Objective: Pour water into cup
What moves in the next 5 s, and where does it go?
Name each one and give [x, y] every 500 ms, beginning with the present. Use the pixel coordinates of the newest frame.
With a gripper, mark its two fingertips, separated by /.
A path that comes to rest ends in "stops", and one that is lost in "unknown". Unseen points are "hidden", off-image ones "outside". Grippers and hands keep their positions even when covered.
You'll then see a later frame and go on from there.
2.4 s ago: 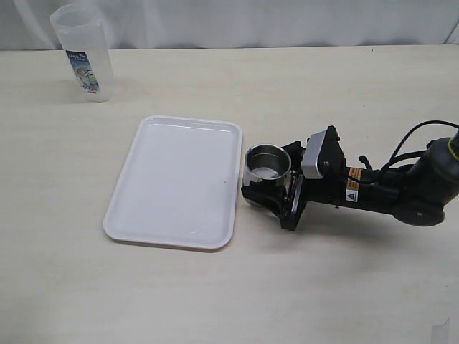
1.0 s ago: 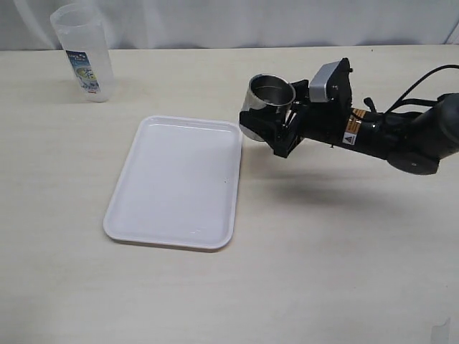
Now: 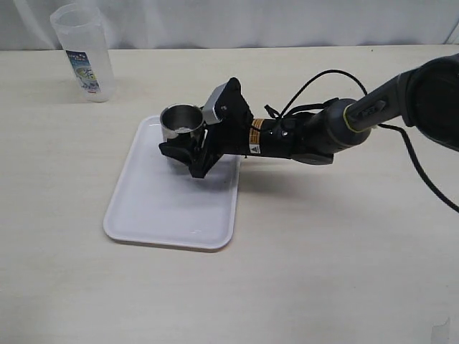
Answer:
robot's right gripper: [159, 146]/[178, 118] [160, 150]/[178, 123] [157, 150]/[179, 118] [155, 150]/[182, 114] [148, 118]/[177, 79] [146, 59]/[184, 18] [206, 12]/[211, 8] outside outside outside outside

